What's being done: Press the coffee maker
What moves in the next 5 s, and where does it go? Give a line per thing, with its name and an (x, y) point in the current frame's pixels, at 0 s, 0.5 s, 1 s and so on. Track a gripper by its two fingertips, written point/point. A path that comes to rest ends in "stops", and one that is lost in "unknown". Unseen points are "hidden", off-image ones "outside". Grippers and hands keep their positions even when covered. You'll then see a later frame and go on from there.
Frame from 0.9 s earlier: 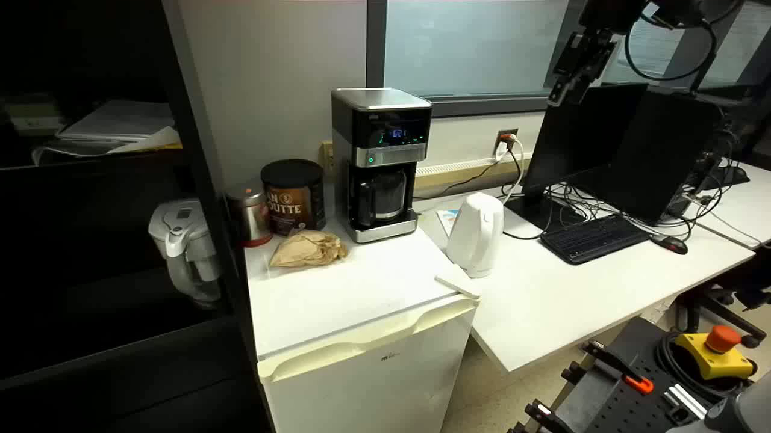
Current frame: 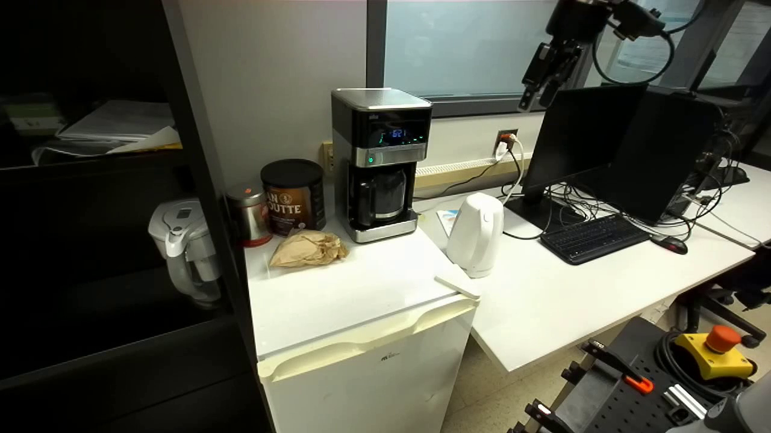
gripper: (545, 105)/(525, 112) (500, 122)/(481, 134) (472, 142)/(465, 148) (458, 144)/(458, 144) (451, 146)/(450, 146) (438, 142)/(438, 142) (427, 145)/(427, 145) (422, 148)/(421, 149) (421, 153)/(421, 153) (426, 154)/(426, 154) (445, 155)/(445, 155)

